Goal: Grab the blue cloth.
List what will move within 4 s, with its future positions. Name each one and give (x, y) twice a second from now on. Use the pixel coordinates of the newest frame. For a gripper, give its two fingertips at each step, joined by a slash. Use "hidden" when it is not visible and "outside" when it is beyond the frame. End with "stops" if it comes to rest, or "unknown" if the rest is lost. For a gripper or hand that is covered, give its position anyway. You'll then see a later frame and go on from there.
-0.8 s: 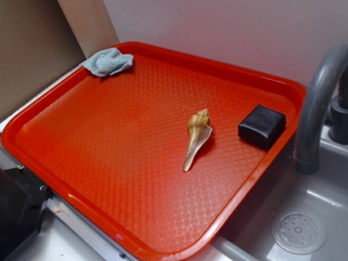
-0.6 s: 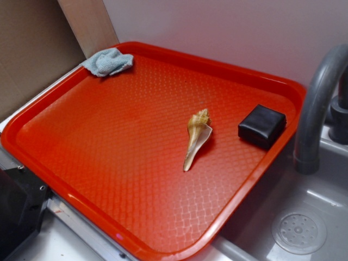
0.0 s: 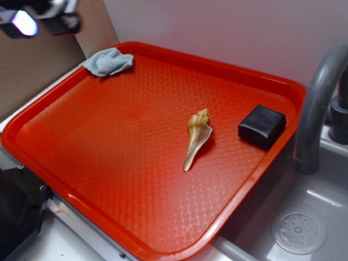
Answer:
blue cloth: (108, 62) (108, 62) (109, 61) (111, 60) (112, 59) (115, 59) (121, 55) stops
black robot gripper: (26, 34)/(61, 31) (79, 61)/(115, 54) (70, 64)/(106, 58) (78, 61)/(112, 54) (90, 68)/(123, 61) (100, 72)/(130, 66) (107, 65)/(128, 60) (105, 63)/(128, 59) (104, 63)/(123, 61)

